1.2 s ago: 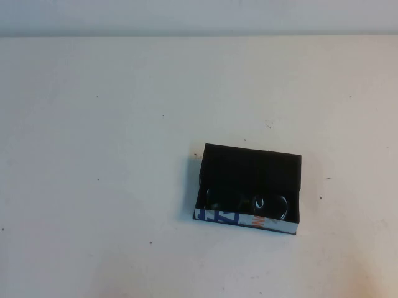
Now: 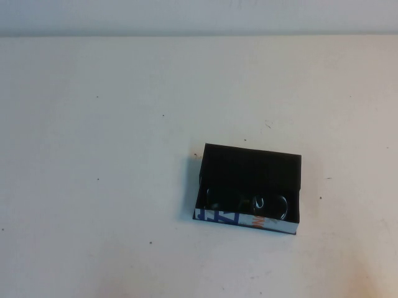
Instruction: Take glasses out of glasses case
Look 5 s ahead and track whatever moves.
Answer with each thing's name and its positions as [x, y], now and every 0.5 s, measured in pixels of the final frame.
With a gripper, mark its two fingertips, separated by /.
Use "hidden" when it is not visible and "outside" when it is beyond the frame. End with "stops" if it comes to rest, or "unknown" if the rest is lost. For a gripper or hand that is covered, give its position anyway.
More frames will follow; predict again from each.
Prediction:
black-framed glasses: [247, 204] [247, 204] [247, 204] [247, 204] [247, 205] [248, 208] [249, 211] [249, 211] [249, 211] [262, 177] [322, 153]
robot's right gripper: outside outside outside outside outside [309, 172]/[309, 172] [269, 207]/[270, 205] [249, 206]/[253, 189] [245, 214]/[250, 199] [245, 188]/[246, 184] [320, 127]/[324, 126]

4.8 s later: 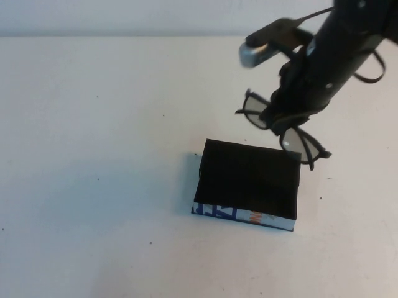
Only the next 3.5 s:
black-framed glasses: [284, 129] [381, 190] [371, 217] [363, 230] [359, 229] stops
robot's right gripper: [278, 134]/[282, 132] [391, 195]/[396, 195] [373, 219]/[378, 220] [362, 232]/[374, 234] [386, 197]/outside outside outside outside

